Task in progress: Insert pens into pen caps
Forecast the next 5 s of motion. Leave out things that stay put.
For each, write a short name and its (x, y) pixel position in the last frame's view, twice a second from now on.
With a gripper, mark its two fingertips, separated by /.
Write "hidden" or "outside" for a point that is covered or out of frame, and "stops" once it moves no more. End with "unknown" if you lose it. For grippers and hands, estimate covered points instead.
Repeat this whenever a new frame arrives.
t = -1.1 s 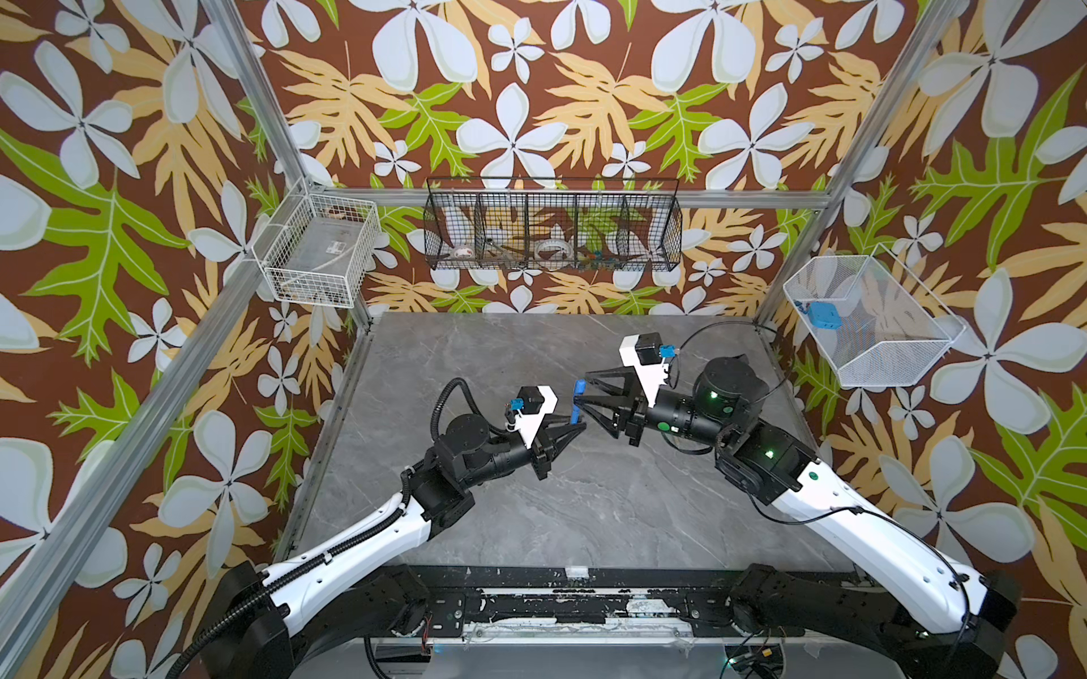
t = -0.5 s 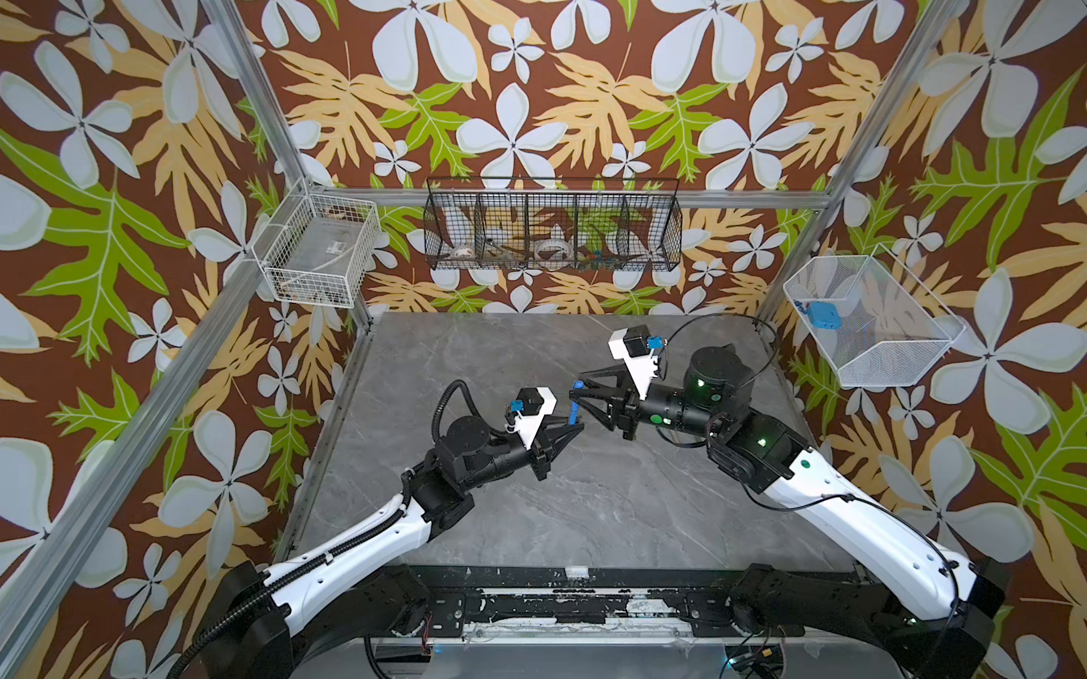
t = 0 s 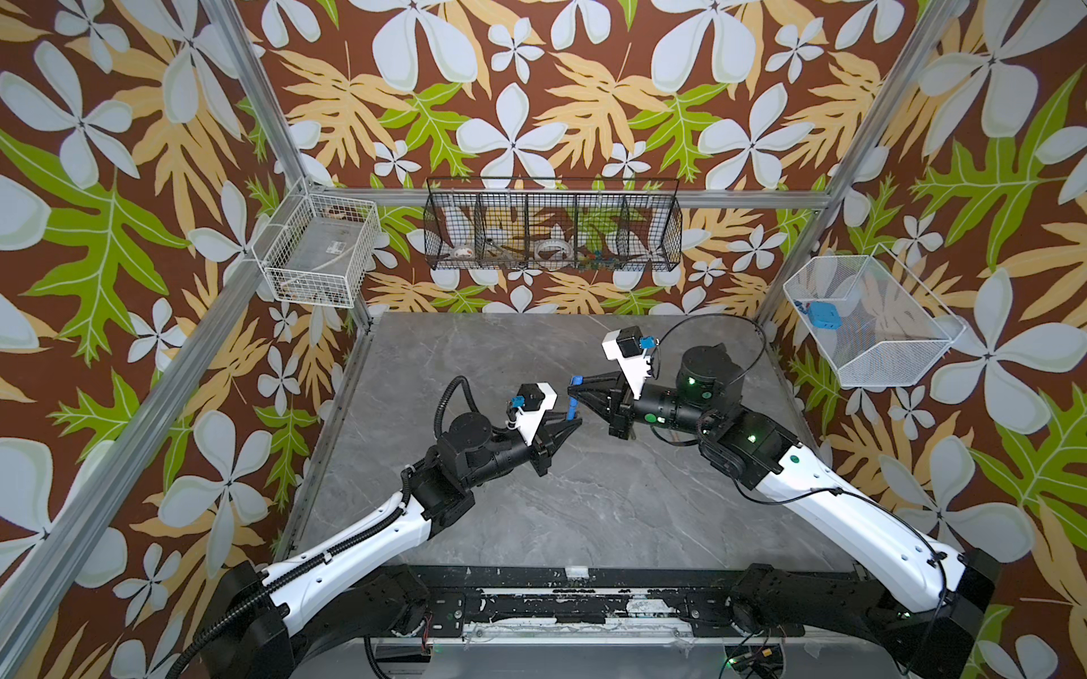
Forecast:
blue pen: (574, 399) (573, 391) (565, 410) (555, 382) (554, 386) (563, 392) (568, 393) (571, 389) (570, 386) (579, 380) (575, 406)
robot's left gripper: (577, 415)/(580, 420) (575, 395)/(579, 400) (558, 423)/(562, 427) (561, 431)/(564, 436) (567, 401)/(570, 406) (575, 414)/(578, 419) (580, 415)/(582, 419) (577, 406)/(580, 410) (576, 404)/(580, 407) (532, 387)/(559, 404) (440, 411)/(485, 408)
robot's right gripper: (569, 389)/(570, 388) (569, 379)/(570, 378) (563, 406)/(563, 405) (566, 416)/(567, 412) (589, 398)/(595, 380) (571, 389)/(575, 370) (559, 390)/(560, 382) (560, 388)/(561, 386) (561, 384)/(561, 383) (570, 362)/(571, 362) (566, 398)/(568, 397)

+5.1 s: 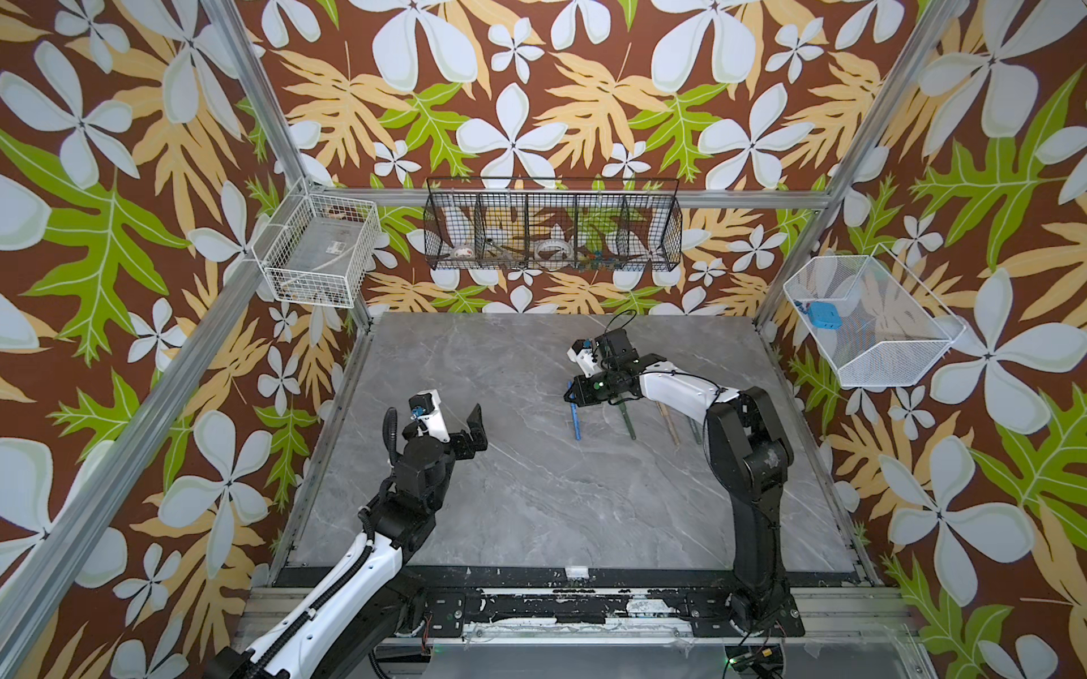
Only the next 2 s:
robot's left gripper: (433, 413)/(478, 408) (401, 421)/(447, 407) (373, 445)/(418, 425) (391, 430)/(436, 418) (392, 422)/(437, 409)
robot's right gripper: (566, 398)/(567, 398) (566, 398)/(580, 395) (663, 408)/(691, 406) (710, 425)/(743, 431) (699, 411)/(743, 418)

